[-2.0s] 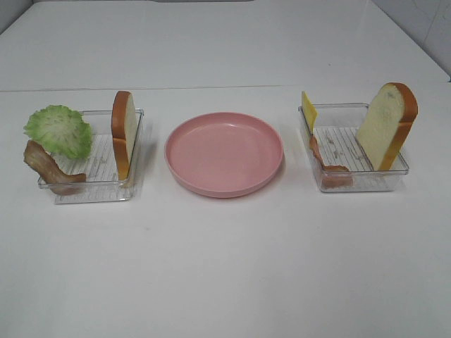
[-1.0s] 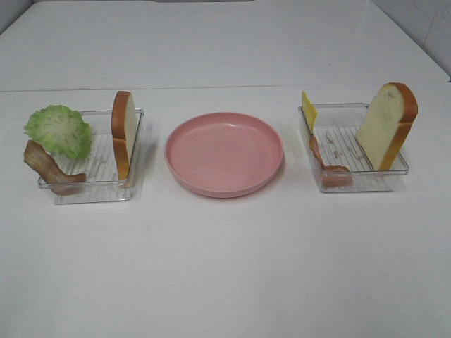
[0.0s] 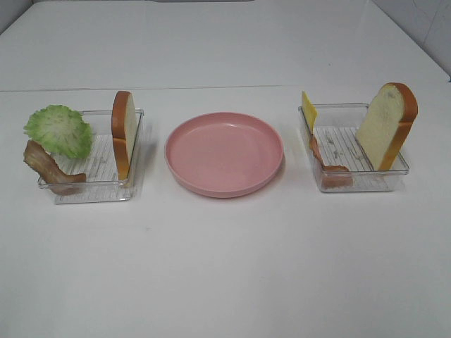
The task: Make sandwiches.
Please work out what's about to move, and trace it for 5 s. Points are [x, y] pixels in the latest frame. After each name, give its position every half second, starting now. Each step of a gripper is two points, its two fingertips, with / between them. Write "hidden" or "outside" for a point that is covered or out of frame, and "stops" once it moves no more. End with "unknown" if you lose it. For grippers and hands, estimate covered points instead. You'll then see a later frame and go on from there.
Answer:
bread slice: [124, 135] [124, 135] [124, 135] [124, 135] [124, 135] [123, 136] [119, 132] [140, 117] [190, 95] [230, 110] [238, 139]
left gripper: outside outside outside [11, 47]/[38, 43] [67, 77]/[112, 74] [98, 124]/[134, 124] [103, 124]/[126, 126] [127, 107]/[143, 109] [175, 90]/[189, 90] [211, 106]/[227, 103] [217, 134]/[238, 128]

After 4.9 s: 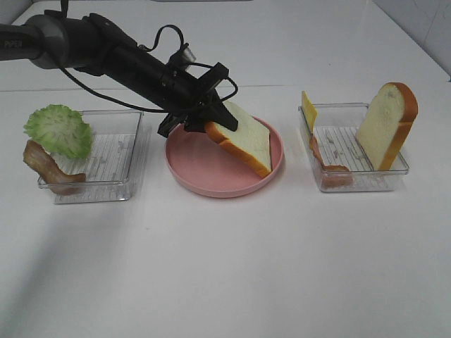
bread slice: [239, 138] [232, 143] [227, 149] [224, 156] stops
green lettuce leaf: [59, 132] [60, 132] [60, 132] [60, 132] [60, 132] [60, 132] [60, 132] [62, 132] [69, 132] [71, 126] [81, 90]
left gripper: [218, 132]/[235, 130] [208, 142]/[250, 121] [186, 130]/[231, 127] [149, 91]/[199, 92] [57, 72]/[107, 67] [0, 72]/[39, 67] [4, 106]/[41, 99] [22, 133]/[59, 126] [42, 131]/[53, 129] [49, 113]/[53, 112] [69, 69]/[73, 66]

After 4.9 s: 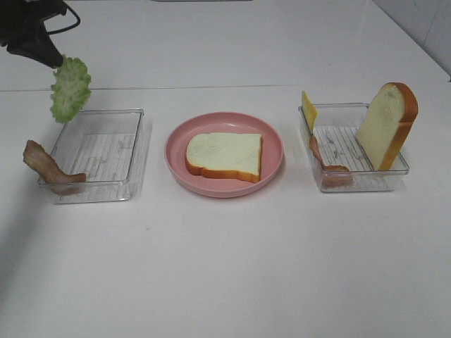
green lettuce leaf: [70, 89] [152, 96] [234, 104] [254, 119] [233, 139] [226, 151] stops
left gripper: [58, 68]/[61, 65] [143, 75]/[147, 72] [229, 82]/[233, 78] [245, 97]/[250, 94] [216, 118]/[221, 116] [181, 121]/[214, 120] [121, 100]/[163, 100] [55, 72]/[102, 75] [21, 84]/[67, 84] [11, 150]/[59, 149] [23, 163]/[59, 163]

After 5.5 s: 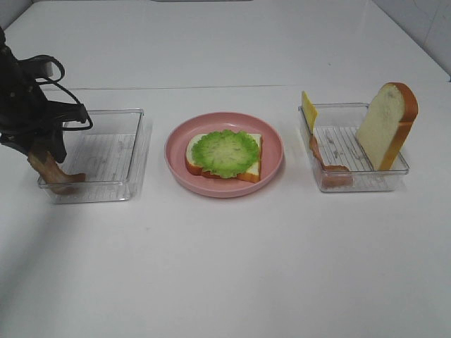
brown bacon strip: [54, 171] [65, 162] [116, 108] [188, 76] [236, 116] [248, 137] [232, 137] [227, 144] [224, 148] stops
left gripper: [39, 161]/[61, 163] [59, 151]/[64, 150] [111, 95]/[116, 92] [184, 62]/[189, 58] [232, 102]/[238, 99] [241, 125]/[246, 122] [215, 121]/[224, 117] [187, 108]/[215, 100] [115, 71]/[159, 70] [31, 45]/[67, 48] outside

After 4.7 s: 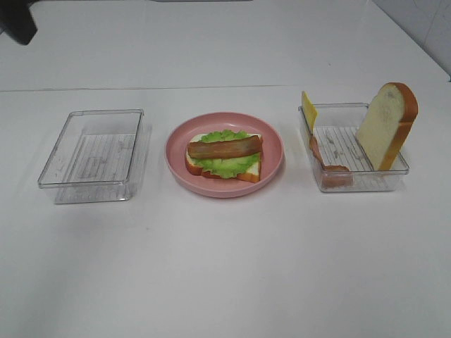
right gripper: outside outside outside outside outside [354, 58]/[405, 66] [335, 85]/[381, 90] [315, 113]/[355, 116] [297, 140]/[332, 141] [308, 151]/[327, 150] [321, 144]/[327, 143]

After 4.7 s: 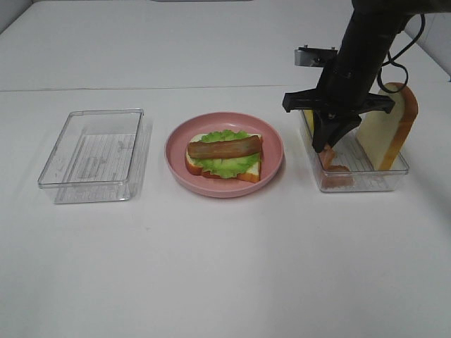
reddish bacon strip: [331, 167] [333, 156] [257, 108] [210, 110] [183, 116] [209, 136] [220, 143] [223, 145] stops
right gripper: [318, 151]/[325, 150] [323, 138]/[328, 137] [269, 87]/[275, 89] [219, 89]/[224, 92] [192, 97]/[197, 101] [227, 123]/[232, 125] [240, 119]/[256, 121] [243, 100]/[276, 105] [273, 91]/[313, 89] [287, 104]/[324, 96] [292, 111]/[322, 104]

